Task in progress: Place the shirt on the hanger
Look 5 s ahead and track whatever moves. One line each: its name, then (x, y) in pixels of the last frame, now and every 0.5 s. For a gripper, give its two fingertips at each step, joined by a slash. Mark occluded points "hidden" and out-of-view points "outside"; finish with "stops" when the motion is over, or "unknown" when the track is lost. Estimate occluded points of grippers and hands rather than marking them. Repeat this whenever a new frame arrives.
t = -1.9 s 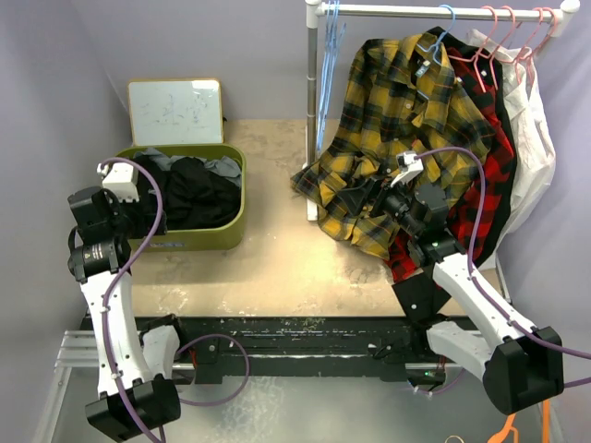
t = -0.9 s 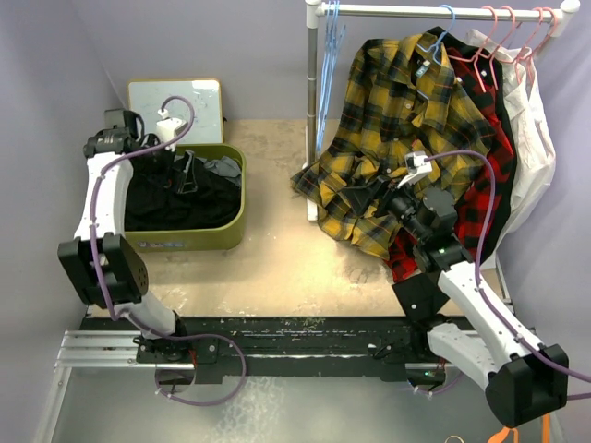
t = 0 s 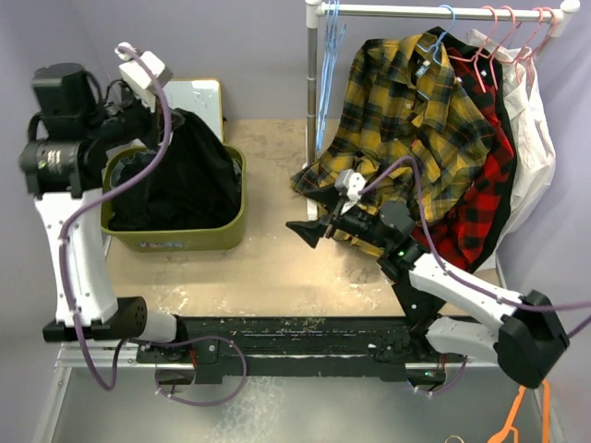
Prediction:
black shirt: (175, 181) (175, 168) (174, 166) (172, 167) (164, 162) (200, 169) (225, 199) (233, 208) stops
robot's left gripper: (185, 116)/(185, 116) (159, 83)/(159, 83) (143, 78)/(143, 78) (148, 85)/(148, 85) (141, 75)/(141, 75) (161, 41)/(161, 41) (241, 131)/(241, 131) (220, 133)/(243, 152) (234, 205)/(235, 241) (258, 219)/(252, 252) (253, 239)/(250, 254)
robot's right gripper: (287, 221)/(303, 193) (231, 196)/(246, 161) (234, 218)/(243, 179) (228, 224)/(229, 197) (206, 178)/(206, 178) (221, 92)/(221, 92) (267, 191)/(268, 191) (297, 193)/(297, 193) (309, 199)/(309, 199) stops

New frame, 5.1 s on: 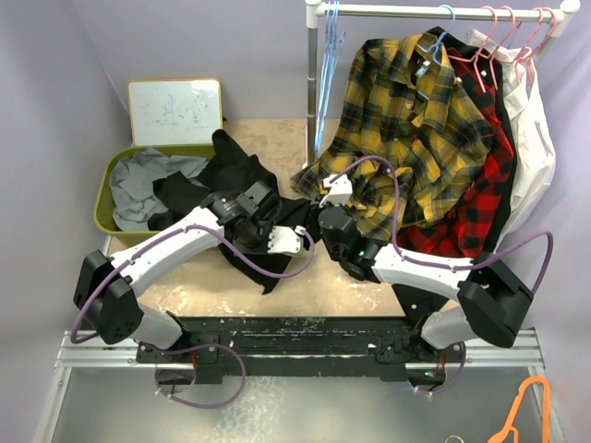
black shirt: (236, 209) (238, 184) (241, 153) (261, 120) (285, 109) (287, 144) (273, 218) (275, 235) stops
robot's left gripper: (251, 248)/(251, 248) (250, 196)/(250, 196) (211, 128)/(211, 128) (243, 47)/(243, 47) outside (225, 2)/(225, 2) (267, 189)/(267, 189) (262, 191)/(262, 191) (259, 172)/(259, 172) (260, 171)/(260, 171) (249, 157)/(271, 173)
robot's right gripper: (311, 204)/(312, 204) (314, 196)/(314, 196) (318, 148)/(318, 148) (349, 40)/(350, 40) outside (357, 47)/(357, 46) (337, 185)/(337, 184) (330, 223)/(331, 223) (330, 220)/(332, 220) (328, 204)/(355, 204) (350, 132)/(372, 125)

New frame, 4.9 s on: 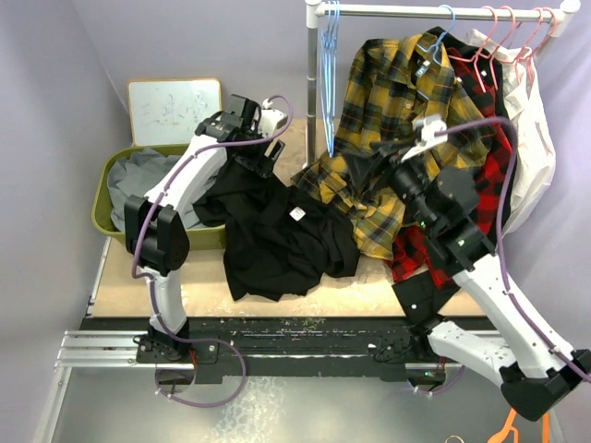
light blue wire hanger: (333, 78) (333, 78) (333, 78) (336, 78) (344, 79) (350, 79) (361, 80) (389, 106) (406, 172) (391, 203) (373, 226)
robot's left gripper: (250, 159)/(270, 173) (231, 150)/(256, 175) (210, 155)/(237, 180) (210, 155)/(236, 179) (211, 157)/(237, 181) (211, 159)/(237, 183) (221, 167)/(244, 191) (266, 184)/(282, 210) (272, 191)/(285, 210) (276, 205)/(285, 219) (279, 209)/(279, 209)
robot's right gripper: (345, 150)/(370, 141) (345, 85)/(356, 84) (335, 89)/(345, 88) (335, 94)/(342, 94) (343, 100)/(352, 99) (348, 100)/(349, 100) (358, 88)/(358, 88) (391, 130)/(392, 130) (410, 204)/(410, 204) (397, 233)/(397, 233) (381, 257)/(381, 257)

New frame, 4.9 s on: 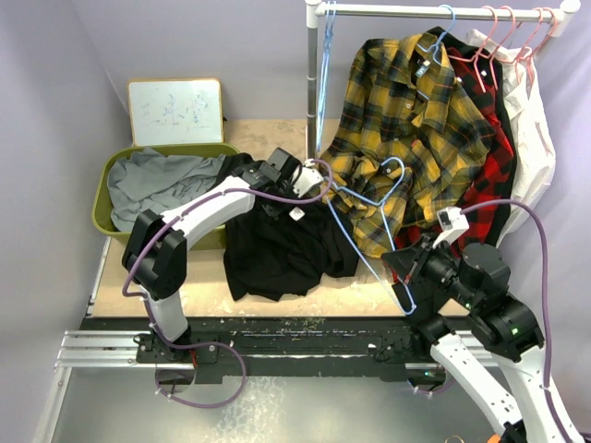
light blue wire hanger: (376, 223) (355, 239) (344, 248) (346, 241) (331, 224) (305, 211) (301, 205) (299, 203) stops
robot's left gripper: (278, 210)/(278, 210) (281, 200)/(281, 200) (280, 198)/(280, 198) (277, 197)/(277, 197) (280, 190)/(280, 190) (281, 191)/(281, 191) (280, 198)/(280, 198) (271, 192)/(278, 220) (278, 161)/(278, 188) (284, 170)/(282, 181) (288, 177)/(284, 190)
robot's right gripper: (384, 253)/(384, 253) (362, 273)/(362, 273) (356, 265)/(357, 265) (363, 263)/(363, 263) (343, 245)/(343, 245) (315, 231)/(315, 230) (310, 220)/(310, 220) (306, 219)/(307, 219) (305, 220)/(305, 220) stops

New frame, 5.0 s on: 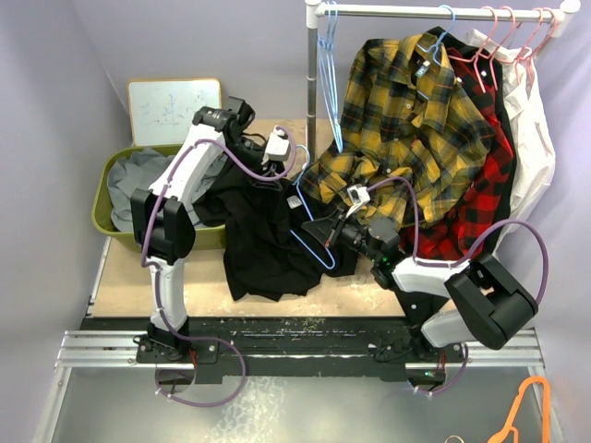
black shirt: (273, 229) (273, 229) (271, 229) (271, 229) (271, 229) (270, 228) (268, 225) (265, 222) (262, 220) stops
light blue wire hanger: (296, 207) (296, 208) (298, 208) (301, 206) (303, 206) (301, 206) (294, 199) (288, 187) (282, 180) stops
robot's left gripper: (288, 177)/(284, 190) (294, 184)/(291, 194) (294, 189)/(294, 189) (295, 187)/(294, 189) (298, 191)/(298, 191) (296, 181)/(295, 181) (284, 182)/(284, 183) (279, 169)/(279, 169) (270, 163)/(270, 164) stops
robot's right gripper: (304, 223)/(304, 223) (303, 223)/(303, 223) (305, 222)/(305, 222) (310, 219)/(310, 219) (309, 221)/(309, 221) (308, 214)/(309, 213) (334, 213)/(356, 199) (337, 247)/(353, 239) (324, 249)/(339, 243) (321, 240)/(334, 234) (318, 239)/(332, 234)

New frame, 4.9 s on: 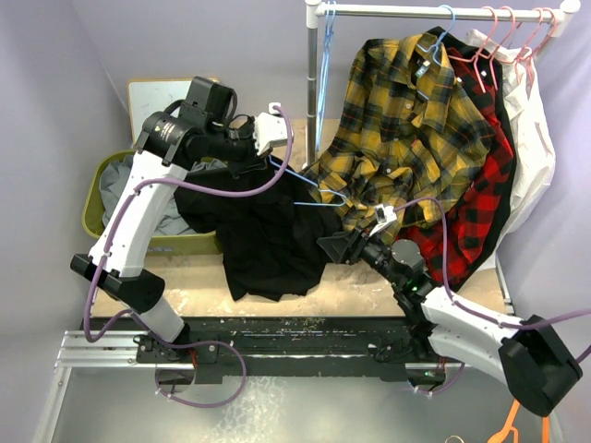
black shirt: (260, 220) (261, 220) (261, 220) (262, 221) (264, 220) (263, 220) (265, 224) (266, 231) stops
light blue wire hanger: (278, 178) (278, 180) (275, 178) (267, 184) (272, 176) (272, 177) (275, 186) (276, 214) (274, 217) stops
robot's left gripper: (267, 164)/(267, 165) (266, 166)/(267, 167) (265, 164)/(265, 164) (255, 169)/(255, 169) (249, 165)/(249, 166) (261, 163)/(261, 164) (272, 174)/(272, 175) (275, 201)/(275, 202) (273, 209)/(273, 209) stops
robot's right gripper: (319, 239)/(332, 234) (313, 231)/(321, 228) (317, 228)/(317, 228) (343, 207)/(343, 207) (347, 204)/(347, 204) (314, 211)/(314, 211) (284, 218)/(301, 197) (326, 224)/(351, 190) (317, 270)/(321, 237) (299, 252)/(300, 244) (293, 243)/(295, 235)

